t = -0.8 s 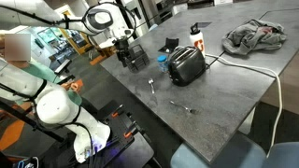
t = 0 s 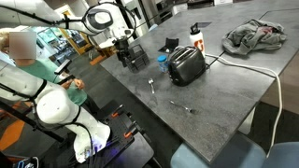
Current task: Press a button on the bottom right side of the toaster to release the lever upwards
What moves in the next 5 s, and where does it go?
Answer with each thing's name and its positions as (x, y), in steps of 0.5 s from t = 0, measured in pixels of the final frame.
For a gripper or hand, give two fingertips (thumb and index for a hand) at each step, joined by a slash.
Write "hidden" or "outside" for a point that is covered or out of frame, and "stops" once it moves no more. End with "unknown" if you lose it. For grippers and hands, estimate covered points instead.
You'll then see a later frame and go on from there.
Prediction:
human hand on the left: (71, 81)/(73, 80) (77, 91)/(79, 93) (76, 92)/(78, 94) (75, 89)/(76, 91) (73, 90)/(75, 92) (72, 95)/(74, 97) (73, 96)/(75, 98) (74, 96)/(76, 98) (77, 97)/(78, 99) (79, 97)/(80, 99) (80, 98)/(82, 99)
gripper: (134, 67)/(126, 67) (138, 66)/(130, 66) (159, 74)/(152, 74) (162, 76)/(161, 76) (161, 77)/(161, 77) (165, 75)/(165, 75) (170, 76)/(170, 76) (171, 78)/(170, 78) (171, 83)/(171, 83) (173, 82)/(173, 82) (175, 83)/(175, 83)

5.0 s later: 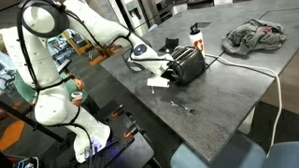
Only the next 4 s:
gripper: (175, 83)/(175, 83) (176, 83)/(176, 83) (176, 83)/(176, 83) (176, 82)/(176, 82) (176, 82)/(176, 82) (176, 82)/(176, 82) (174, 85)/(174, 85) (164, 82)/(164, 82) (157, 69)/(157, 69)

